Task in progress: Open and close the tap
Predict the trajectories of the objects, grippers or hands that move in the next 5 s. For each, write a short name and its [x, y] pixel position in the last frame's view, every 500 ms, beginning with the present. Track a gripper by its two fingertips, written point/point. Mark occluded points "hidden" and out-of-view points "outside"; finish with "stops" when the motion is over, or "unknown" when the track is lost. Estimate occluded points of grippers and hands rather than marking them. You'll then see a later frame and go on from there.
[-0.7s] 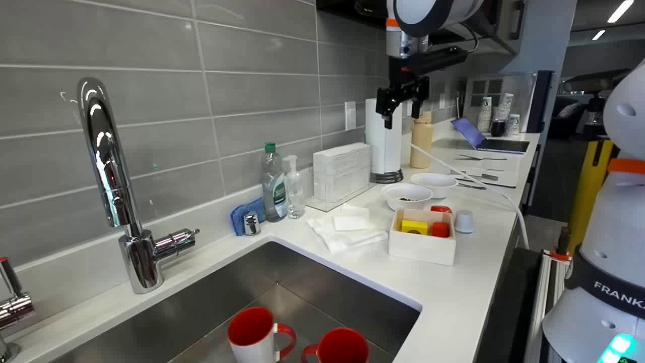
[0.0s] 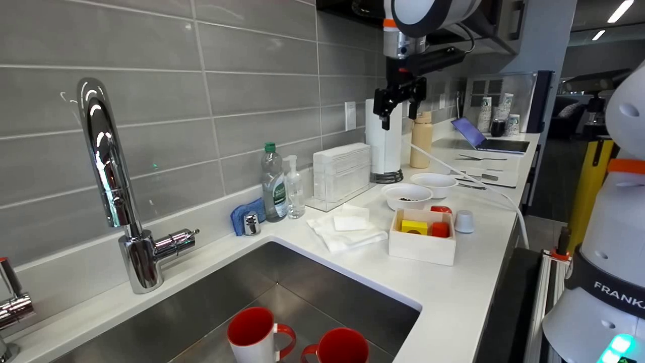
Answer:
gripper: [410, 119]/[386, 129] [375, 124]/[351, 135] [322, 143]/[293, 152] [283, 177]/[247, 188] [250, 209]/[210, 222] [228, 218]/[185, 232] [231, 226]/[192, 241] [236, 225]/[197, 240] [247, 222]/[211, 238] [247, 220]/[211, 235] [250, 206]/[214, 218]

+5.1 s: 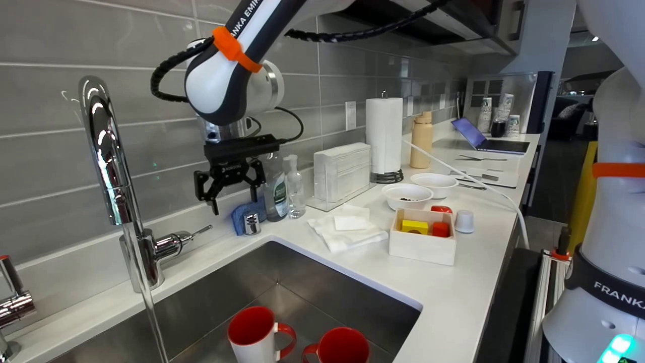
gripper: [253, 202]/[217, 214] [264, 195]/[231, 205] [260, 207]/[226, 219] [259, 212]/[225, 225] [254, 216]/[219, 229] [253, 216]/[218, 230] [251, 216]/[216, 230] [246, 217]/[210, 232] [242, 218]/[205, 233] [242, 198]/[204, 212] [262, 168]/[227, 179]

